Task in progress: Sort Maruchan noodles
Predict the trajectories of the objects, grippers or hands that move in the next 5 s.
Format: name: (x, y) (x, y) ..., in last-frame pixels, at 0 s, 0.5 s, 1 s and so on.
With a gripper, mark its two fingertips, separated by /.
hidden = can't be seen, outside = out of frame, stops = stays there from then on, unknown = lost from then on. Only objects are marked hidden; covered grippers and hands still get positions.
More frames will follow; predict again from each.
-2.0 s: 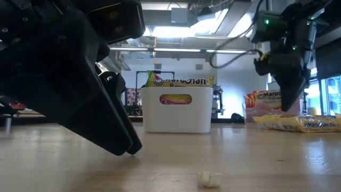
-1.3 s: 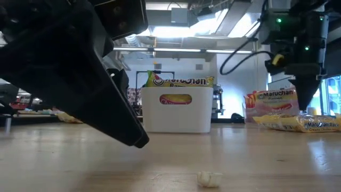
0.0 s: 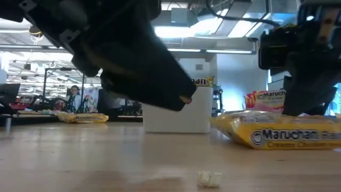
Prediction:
yellow Maruchan creamy chicken ramen packet: (284, 130) (283, 131) (288, 131) (269, 133) (264, 134) (270, 133) (278, 130) (278, 124) (264, 110) (238, 89) (209, 67)
robot's left gripper: (185, 108)/(195, 95) (225, 69)/(244, 44) (225, 141)/(248, 134) (190, 109)/(206, 102) (196, 120)/(212, 115) (200, 131)/(216, 130) (212, 156)/(228, 157) (215, 144)/(233, 145) (186, 144)/(193, 145) (107, 92)/(83, 82) (130, 39)/(126, 11)
robot's right gripper: (282, 117)/(282, 117) (265, 106)/(265, 106) (273, 120)/(273, 120) (299, 91)/(298, 91) (263, 97)/(265, 110) (267, 114)/(268, 143) (253, 108)/(255, 145) (251, 90)/(251, 130) (243, 83)/(241, 100) (211, 56)/(209, 64) (198, 47)/(197, 56)

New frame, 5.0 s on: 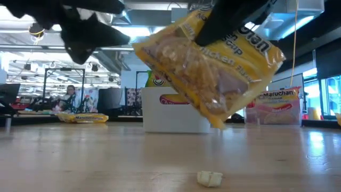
yellow Maruchan creamy chicken ramen packet: (209, 67) (196, 67) (184, 66) (169, 58) (143, 30) (155, 14) (157, 10) (165, 38) (169, 62) (162, 70) (162, 72)
robot's left gripper: (130, 39)/(126, 11) (161, 56)/(159, 18) (166, 69)/(166, 44) (154, 63)/(151, 47) (135, 34)/(132, 18) (156, 13)/outside (156, 9)/outside (140, 1)/outside outside (171, 37)/(169, 14) (169, 67)/(168, 48)
robot's right gripper: (198, 47)/(197, 56) (176, 43)/(176, 54) (173, 41)/(172, 54) (223, 0)/(212, 37) (223, 16)/(214, 48) outside/(173, 35) (164, 0)/(165, 11) (175, 47)/(176, 55) (174, 73)/(175, 79) (163, 73)/(165, 80) (164, 76)/(166, 82)

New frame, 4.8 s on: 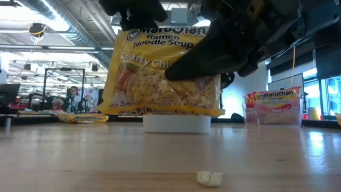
yellow Maruchan creamy chicken ramen packet: (163, 72) (162, 71) (128, 41) (37, 16) hidden hidden hidden (4, 76) (5, 80) (7, 84) (7, 85)
robot's left gripper: (169, 46)/(166, 23) (165, 78)/(164, 61) (144, 59)/(140, 48) (27, 8)/outside outside outside outside outside outside outside outside
robot's right gripper: (165, 77)/(166, 83) (164, 76)/(166, 82) (167, 30)/(166, 53) outside/(169, 27) (169, 4)/(168, 33) (165, 2)/(165, 30) (164, 3)/(165, 30) outside/(165, 29) outside/(164, 27) outside/(164, 26) (165, 2)/(165, 31)

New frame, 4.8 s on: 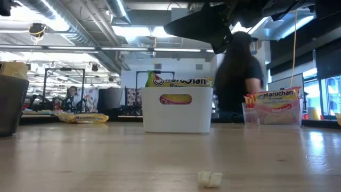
yellow Maruchan creamy chicken ramen packet: (339, 119) (339, 119) (339, 119) (339, 119) (336, 125) (322, 130) (309, 134) (303, 139) (296, 144) (294, 146) (242, 144)
small pale noodle crumb: (209, 179) (209, 179) (209, 179) (209, 179) (209, 179) (209, 179) (209, 179) (209, 179) (210, 180) (211, 180) (190, 183)
robot's left gripper: outside (19, 49)/(11, 41) (49, 4)/outside (72, 37)/(55, 18) (81, 53)/(64, 29) (91, 48)/(77, 20) (144, 57)/(139, 22) (204, 84)/(216, 47) (199, 97)/(209, 68) (203, 104)/(216, 85) (195, 113)/(207, 98)
robot's right gripper: outside/(165, 29) outside/(168, 28) (285, 39)/(273, 61) outside outside outside outside outside (260, 114)/(243, 124) outside (312, 149)/(289, 148)

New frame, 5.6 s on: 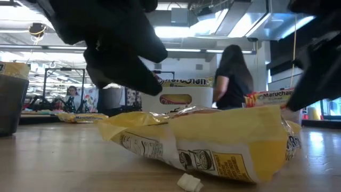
yellow Maruchan creamy chicken ramen packet: (201, 141) (201, 139) (237, 139) (246, 126) (254, 92) (232, 109) (224, 117) (151, 60) hidden hidden hidden
small pale noodle crumb: (190, 183) (190, 183) (190, 183) (190, 183) (190, 183) (190, 183) hidden (178, 185) stops
robot's left gripper: (162, 93)/(166, 64) (158, 142)/(179, 120) (168, 137)/(191, 99) (195, 144)/(228, 92) (239, 132)/(269, 69) (238, 132)/(258, 86) (237, 126)/(250, 85) (182, 62)/(175, 23) outside outside outside
robot's right gripper: (308, 102)/(286, 110) (313, 88)/(273, 101) (291, 158)/(261, 144) (289, 160)/(260, 144) (276, 147)/(254, 137) (313, 118)/(267, 121) outside/(338, 60) outside outside/(295, 36) (267, 11)/(245, 43) (249, 62)/(230, 81)

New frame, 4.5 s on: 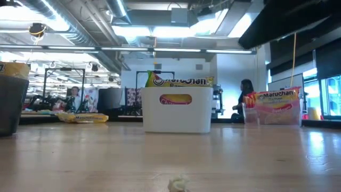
yellow Maruchan creamy chicken ramen packet: (7, 85) (7, 85) (11, 87) (14, 88) stops
yellow Maruchan creamy chicken ramen packet: hidden hidden (2, 65) (4, 80) (4, 81) stops
yellow Maruchan creamy chicken ramen packet: (83, 117) (83, 117) (83, 117) (83, 117) (83, 117) (83, 117) (83, 117) (83, 117) (85, 117) (92, 118) (92, 119)
robot's left gripper: outside outside outside outside outside (26, 26)/(15, 9) (83, 65)/(90, 67) (81, 94)/(89, 97) (75, 110)/(82, 116) (84, 111)/(90, 115) (94, 100)/(98, 102)
robot's right gripper: (267, 11)/(245, 43) (249, 62)/(230, 81) (244, 51)/(225, 74) (240, 42)/(223, 70) (243, 42)/(223, 69) (267, 27)/(233, 60) (257, 118)/(238, 121) (256, 134)/(239, 133) (250, 128)/(236, 129) (252, 129)/(237, 130) (259, 130)/(239, 132)

